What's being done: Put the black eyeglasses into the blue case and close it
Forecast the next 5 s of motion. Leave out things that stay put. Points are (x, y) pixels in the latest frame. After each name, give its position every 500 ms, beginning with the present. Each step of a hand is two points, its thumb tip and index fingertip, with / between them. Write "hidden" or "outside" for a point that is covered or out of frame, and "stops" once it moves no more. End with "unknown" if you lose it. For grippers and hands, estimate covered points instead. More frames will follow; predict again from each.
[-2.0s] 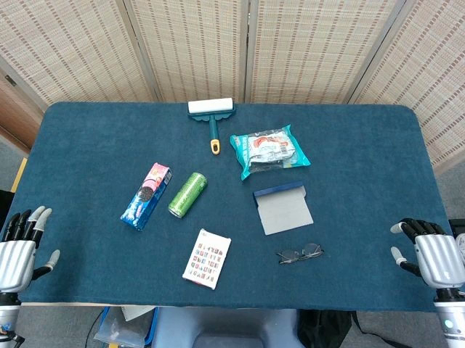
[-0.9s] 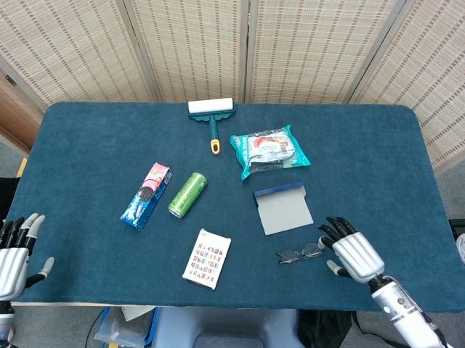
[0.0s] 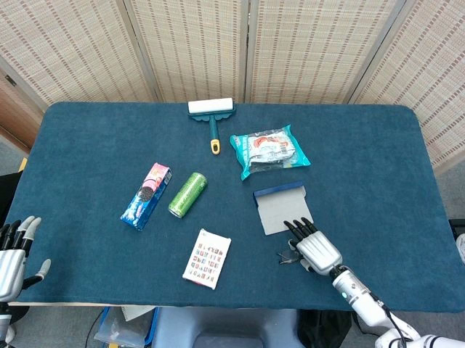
black eyeglasses: (300, 254) (296, 254) (296, 254) (296, 252) (299, 248) (298, 216) (289, 207) (286, 208) (288, 210) (288, 210) (286, 205)
right robot hand: (301, 260)/(292, 248) (295, 258)/(287, 247) (295, 257)/(288, 246) (296, 253)/(293, 246) (299, 246)/(296, 239) (301, 215)/(297, 205) (293, 210)/(288, 198) (288, 210)/(271, 176) (292, 216)/(274, 181) (293, 214)/(274, 177) (287, 207)/(269, 172)

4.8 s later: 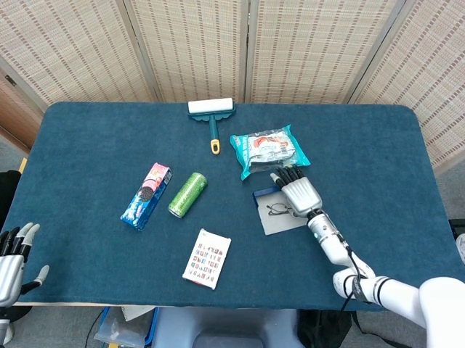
black eyeglasses: (288, 210) (281, 199) (279, 197) (278, 196) (278, 196) (278, 196) (278, 196) (275, 193) (271, 190) stops
blue glasses case: (283, 208) (283, 208) (283, 208) (283, 208) (283, 208) (283, 208) (283, 208) (279, 205) (275, 200) (273, 197) (274, 197)
right robot hand: (291, 211)/(272, 175) (281, 200)/(264, 167) (279, 199)/(261, 166) (284, 203)/(264, 167) (303, 218)/(285, 181) (308, 226)/(292, 190) (308, 226)/(292, 191) (305, 222)/(288, 189) (300, 216)/(284, 185) (290, 212)/(278, 187) (285, 213)/(279, 198)

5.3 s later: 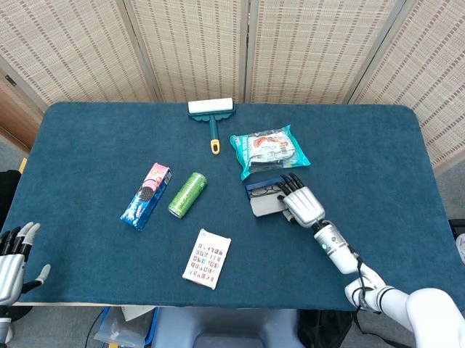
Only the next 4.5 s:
black eyeglasses: (270, 190) (276, 204) (293, 225) hidden hidden hidden hidden hidden hidden hidden
blue glasses case: (273, 196) (278, 210) (294, 225) (290, 224) (289, 220) (289, 220) (287, 217) (284, 214) stops
right robot hand: (284, 211)/(280, 198) (291, 222)/(286, 210) (309, 231)/(304, 218) (297, 219)/(290, 207) (294, 214)/(278, 189) (296, 221)/(279, 191) (295, 224)/(281, 202) (294, 222)/(280, 196) (317, 222)/(303, 187) (350, 224)/(341, 186)

